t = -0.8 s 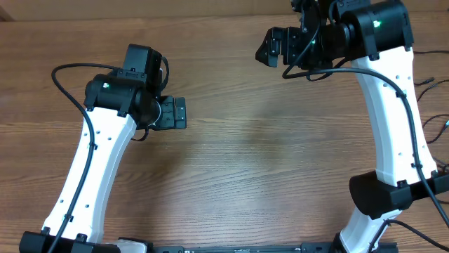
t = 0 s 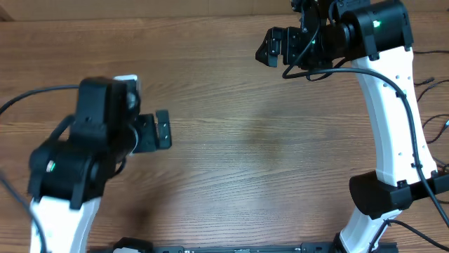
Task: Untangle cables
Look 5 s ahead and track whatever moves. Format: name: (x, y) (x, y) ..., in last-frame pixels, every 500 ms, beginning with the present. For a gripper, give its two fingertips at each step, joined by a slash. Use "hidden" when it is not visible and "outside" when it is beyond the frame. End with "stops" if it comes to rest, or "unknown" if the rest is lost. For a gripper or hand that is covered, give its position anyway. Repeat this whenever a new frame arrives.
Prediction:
robot's left gripper: (124, 126)/(167, 122) (127, 114)/(168, 116) (116, 137)/(161, 148) (132, 147)/(170, 151) (123, 148)/(162, 149) stops
robot's right gripper: (261, 56)/(297, 61) (261, 56)/(298, 61) (261, 56)/(298, 61) (261, 56)/(298, 61) (261, 56)/(298, 61) (261, 56)/(298, 61) (261, 54)/(297, 58) (299, 25)/(344, 27) (317, 112)/(352, 106) (312, 138)/(344, 133) (318, 143)/(356, 138)

